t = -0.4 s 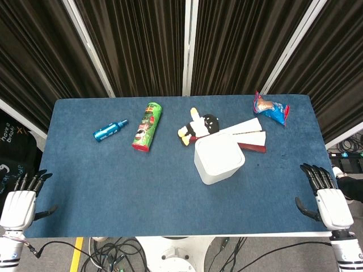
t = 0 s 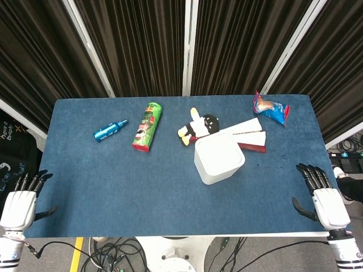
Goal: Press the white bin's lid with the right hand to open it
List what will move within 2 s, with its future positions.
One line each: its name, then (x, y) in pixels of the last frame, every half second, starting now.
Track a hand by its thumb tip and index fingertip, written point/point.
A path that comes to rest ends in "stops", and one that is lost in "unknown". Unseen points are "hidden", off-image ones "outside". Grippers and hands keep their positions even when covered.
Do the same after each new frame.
right robot hand: (293, 198)/(297, 166) (262, 187)/(254, 157) (238, 180)/(227, 159) (232, 178)/(223, 162) (263, 178)/(260, 152)

